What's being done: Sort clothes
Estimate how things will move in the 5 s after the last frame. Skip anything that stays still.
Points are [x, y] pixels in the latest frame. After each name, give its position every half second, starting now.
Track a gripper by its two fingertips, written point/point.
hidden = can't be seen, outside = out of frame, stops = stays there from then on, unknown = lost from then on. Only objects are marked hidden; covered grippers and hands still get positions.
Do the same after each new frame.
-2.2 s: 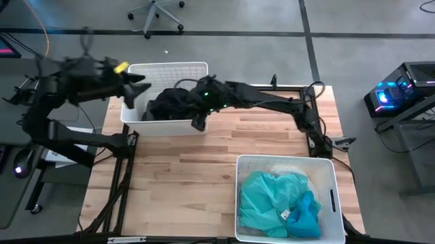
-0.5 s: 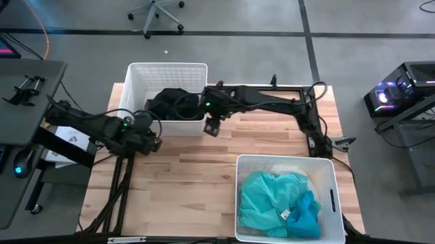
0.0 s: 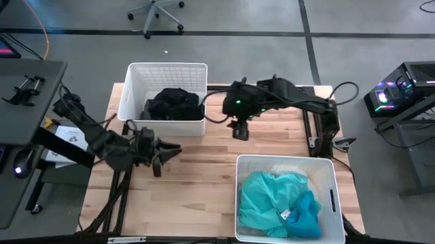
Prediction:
robot's left gripper: [180, 146]/[181, 149] [208, 148]/[208, 148] [210, 134]/[210, 134] [207, 135]/[207, 135] [198, 146]/[198, 146] [173, 136]/[173, 136] [172, 139]/[172, 139] [174, 144]/[174, 144] [173, 149]/[173, 149] [175, 146]/[175, 146] [175, 145]/[175, 145]
robot's right gripper: [229, 126]/[229, 116] [271, 114]/[272, 104] [310, 111]/[309, 102] [294, 119]/[293, 115] [291, 112]/[291, 112] [292, 112]/[292, 112] [290, 114]/[290, 114] [279, 125]/[279, 125] [271, 124]/[271, 124] [267, 124]/[267, 124] [267, 135]/[267, 135]

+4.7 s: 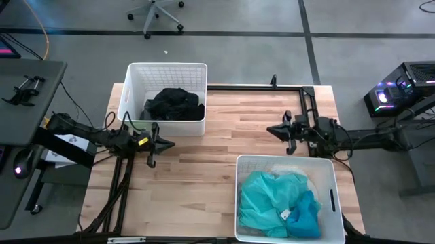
robot's right gripper: [266, 128]/[266, 128] [269, 135]/[269, 135] [268, 139]/[268, 139] [272, 137]/[272, 137] [280, 145]/[279, 145] [278, 140]/[278, 140] [278, 135]/[278, 135] [283, 133]/[283, 133] [286, 125]/[286, 124] [298, 106]/[298, 106] [303, 110]/[303, 110]

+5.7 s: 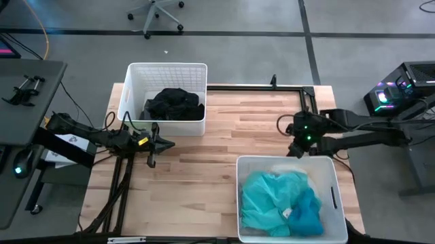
robot's left gripper: [175, 145]/[175, 145] [175, 145]/[175, 145] [175, 144]/[175, 144] [175, 144]/[175, 144] [175, 144]/[175, 144] [175, 144]/[175, 144] [175, 144]/[175, 144] [175, 150]/[175, 150] [172, 156]/[172, 156] [173, 152]/[173, 152] [172, 151]/[172, 151]
robot's right gripper: [286, 158]/[286, 158] [289, 164]/[289, 164] [292, 131]/[292, 131] [288, 121]/[288, 121] [281, 127]/[281, 127] [273, 136]/[273, 136] [270, 143]/[270, 143] stops

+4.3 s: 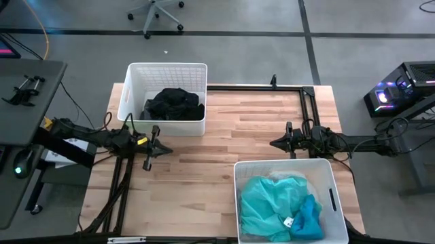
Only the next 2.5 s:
robot's left gripper: [173, 152]/[173, 152] [171, 154]/[171, 154] [173, 147]/[173, 147] [171, 141]/[171, 141] stops

